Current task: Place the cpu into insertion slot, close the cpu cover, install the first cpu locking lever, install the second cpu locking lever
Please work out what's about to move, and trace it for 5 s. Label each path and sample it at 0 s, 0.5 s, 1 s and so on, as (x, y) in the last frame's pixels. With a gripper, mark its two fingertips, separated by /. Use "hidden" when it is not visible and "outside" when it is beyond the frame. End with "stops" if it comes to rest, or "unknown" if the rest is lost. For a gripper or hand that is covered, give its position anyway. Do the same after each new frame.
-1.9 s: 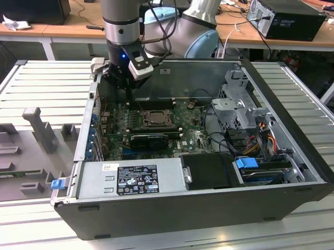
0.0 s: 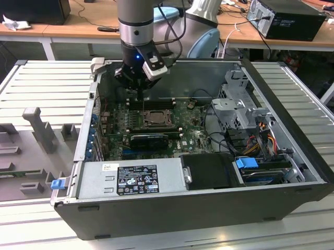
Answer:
metal cpu locking lever: (144, 105) (147, 105) (150, 105) (153, 106) (154, 106) (154, 106) (154, 106) (155, 106) (155, 107) (155, 108) (155, 110)
gripper: (141, 100)/(141, 100) (144, 100)/(144, 100) (148, 101)/(148, 101) (151, 101)/(151, 101) (157, 101)/(157, 101) (160, 100)/(160, 100) (160, 101)/(160, 101) (159, 103)/(159, 103) (160, 104)/(160, 104) (161, 106)/(160, 106) (161, 110)/(161, 110)

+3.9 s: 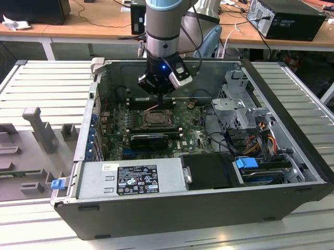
gripper: (160, 103)/(160, 103) (160, 105)/(160, 105) (161, 109)/(161, 109) (162, 111)/(162, 111) (162, 112)/(162, 112) (162, 111)/(162, 111) (162, 107)/(162, 107) (160, 105)/(160, 105) stops

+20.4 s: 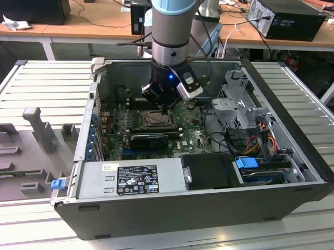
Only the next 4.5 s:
gripper: (165, 114)/(164, 114) (165, 114)/(165, 114) (165, 115)/(165, 115) (165, 117)/(165, 117) (164, 121)/(164, 121) (158, 122)/(158, 122) (153, 124)/(153, 124) (152, 126)/(152, 127) (149, 127)/(148, 127) (147, 127)/(147, 127)

